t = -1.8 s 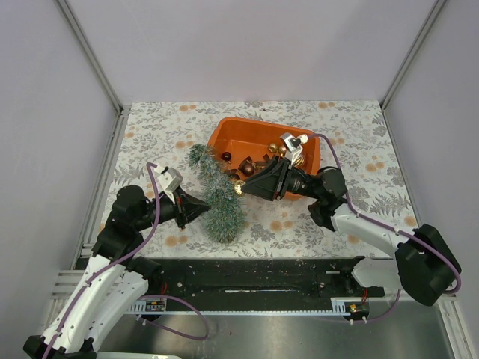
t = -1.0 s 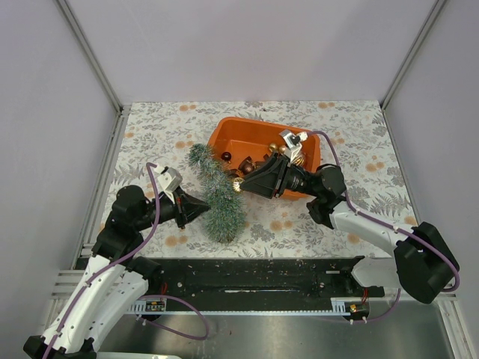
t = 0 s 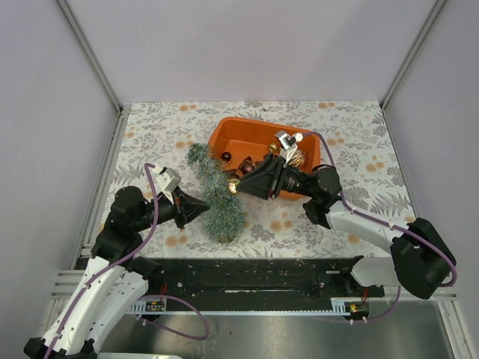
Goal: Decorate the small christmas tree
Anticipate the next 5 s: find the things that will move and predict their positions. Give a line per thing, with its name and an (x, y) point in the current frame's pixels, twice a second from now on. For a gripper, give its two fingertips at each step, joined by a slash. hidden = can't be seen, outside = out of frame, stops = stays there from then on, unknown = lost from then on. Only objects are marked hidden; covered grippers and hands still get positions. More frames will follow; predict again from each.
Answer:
ribbed gold bauble: (234, 185) (234, 185) (234, 177) (231, 177) (235, 177) (243, 190) (257, 211) (260, 215) (253, 217) (245, 219) (242, 220)
robot's right gripper: (236, 186)/(234, 182) (236, 185)/(234, 181) (234, 178)/(232, 174) (232, 177)/(231, 173) (236, 176)/(236, 173) (239, 179)/(238, 175) (240, 181)/(240, 175) (254, 147)/(263, 147) (261, 161)/(270, 162) (264, 144)/(274, 143) (269, 146)/(279, 144)

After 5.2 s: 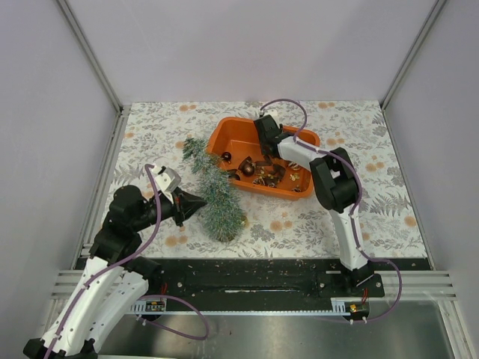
matte gold bauble: hidden hidden (267, 148) (258, 158) (255, 166) (249, 174) (245, 177) (242, 176) (242, 175) (242, 174) (241, 181)
robot's right gripper: (270, 148)/(281, 146) (269, 151)/(279, 150) (263, 148)/(270, 148) (255, 161)/(259, 159) (252, 168)/(253, 167) (247, 177)/(247, 175) (243, 179)/(243, 178) (242, 178)/(241, 177) (239, 175)/(239, 174) (242, 175)/(241, 175) (239, 185)/(238, 184)

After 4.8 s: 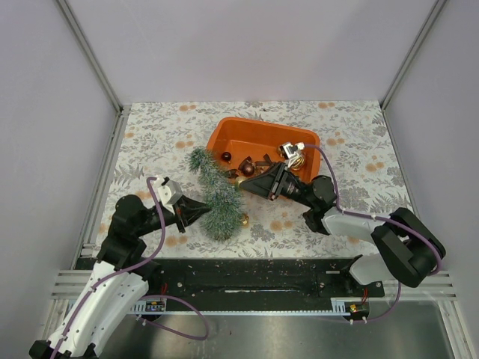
matte gold bauble: (241, 182) (242, 179) (241, 175) (246, 183) (253, 188) (252, 185) (248, 179) (249, 175) (266, 165) (251, 173) (244, 175)
robot's right gripper: (240, 183)/(239, 182) (242, 181)/(241, 180) (240, 176)/(239, 175) (246, 185)/(245, 184) (250, 190)/(250, 188) (251, 188)/(251, 186) (244, 179)/(244, 177) (248, 176)/(247, 172) (265, 167)/(266, 163) (249, 176)/(251, 173) (240, 178)/(244, 175)

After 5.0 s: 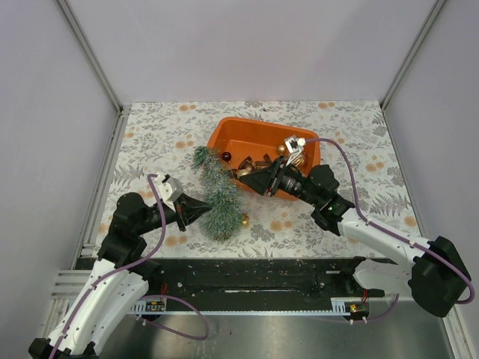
matte gold bauble: (243, 175) (243, 176) (242, 178) (243, 184) (244, 188) (246, 193) (253, 209) (293, 272) (298, 309) (296, 304) (296, 304)
small green christmas tree: (219, 197) (219, 197) (219, 197) (219, 197) (219, 197) (219, 197) (219, 197) (218, 196) (215, 194) (210, 195) (208, 197)
robot's left gripper: (212, 205)/(212, 205) (212, 205)/(212, 205) (212, 205)/(212, 205) (211, 205)/(212, 205) (211, 205)/(212, 205) (211, 205)/(212, 205) (211, 205)/(211, 206) (211, 206)/(211, 206) (204, 196)/(214, 212) (194, 191)/(209, 215) (183, 191)/(201, 216)
robot's right gripper: (240, 178)/(245, 175) (237, 180)/(243, 178) (237, 179)/(242, 177) (240, 186)/(244, 184) (241, 191)/(245, 190) (243, 195)/(246, 193) (246, 195)/(249, 192) (248, 195)/(252, 194) (259, 150)/(270, 152) (257, 157)/(268, 158) (264, 163)/(272, 162)

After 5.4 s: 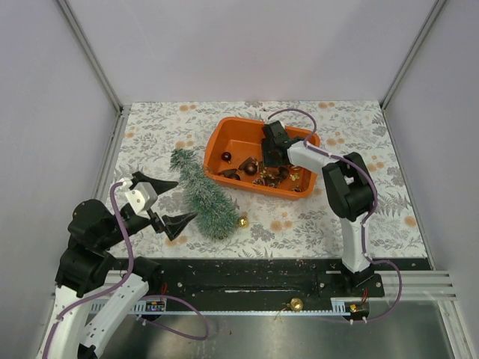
brown ribbon garland with gold bells: (260, 172) (260, 172) (262, 163) (267, 131) (261, 152) (271, 164) (277, 177) (263, 183) (267, 184) (271, 187) (258, 176)
robot's left gripper: (179, 183)/(197, 210) (176, 178)/(196, 207) (170, 172)/(191, 201) (168, 171)/(190, 201) (177, 165)/(195, 200) (201, 149)/(209, 190) (242, 172)/(236, 215) (258, 162)/(257, 201) (263, 166)/(260, 204) (263, 177)/(262, 183) (248, 148)/(248, 149)
robot's right gripper: (266, 164)/(276, 163) (268, 163)/(279, 162) (270, 157)/(270, 157) (266, 109)/(266, 109) (283, 113)/(283, 113) (293, 141)/(293, 141) (280, 141)/(280, 141) (282, 143)/(282, 143) (282, 146)/(282, 146) (280, 147)/(280, 147) (280, 155)/(280, 155)

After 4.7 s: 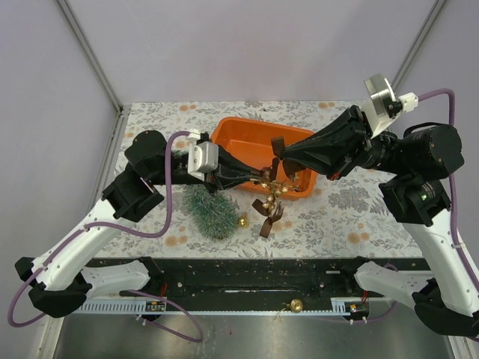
brown ribbon garland with gold bells: (272, 190) (244, 163) (242, 185) (241, 170) (241, 172) (234, 169) (224, 175) (226, 177) (225, 176) (223, 177) (222, 183)
robot's left gripper: (261, 172)/(261, 175) (237, 135)/(237, 135) (239, 140)/(239, 140) (240, 136)/(240, 136) (241, 134)/(241, 134) (231, 136)/(231, 136) (223, 136)/(223, 136) (224, 140)/(224, 140) (194, 144)/(194, 144) (171, 177)/(171, 177) (176, 205)/(176, 205)
robot's right gripper: (282, 150)/(282, 150) (276, 157)/(276, 157) (278, 166)/(279, 158) (271, 194)/(271, 176) (249, 198)/(249, 182) (249, 188)/(249, 181) (229, 216)/(226, 195) (228, 204)/(228, 204) (238, 193)/(238, 193) (250, 185)/(250, 185) (243, 179)/(243, 179)

